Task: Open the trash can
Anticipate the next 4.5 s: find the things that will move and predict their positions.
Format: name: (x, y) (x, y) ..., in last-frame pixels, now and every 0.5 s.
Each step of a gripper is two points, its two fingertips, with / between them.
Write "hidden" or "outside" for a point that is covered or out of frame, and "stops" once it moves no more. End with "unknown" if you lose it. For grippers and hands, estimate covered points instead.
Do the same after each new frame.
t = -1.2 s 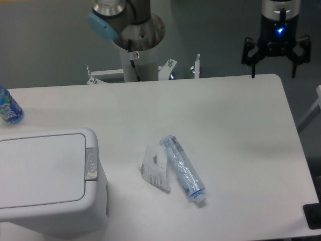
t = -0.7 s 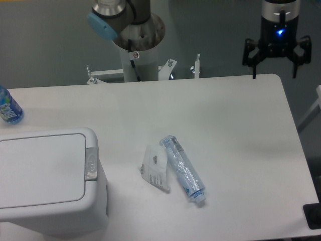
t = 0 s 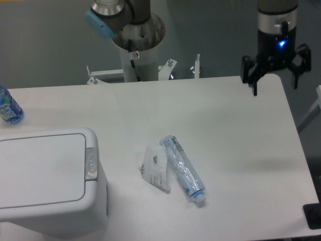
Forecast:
white trash can lid: (41, 170) (41, 170) (41, 170) (41, 170) (41, 170) (41, 170) (41, 170) (35, 169) (18, 169) (3, 168)
gripper: (292, 86)/(256, 93) (283, 120)/(248, 133) (225, 146)/(190, 154) (171, 160)/(134, 166) (147, 161)/(110, 166) (135, 161)/(97, 166) (133, 162)/(95, 166) (130, 162)/(93, 166) (130, 161)/(91, 165) (190, 144)/(150, 154)

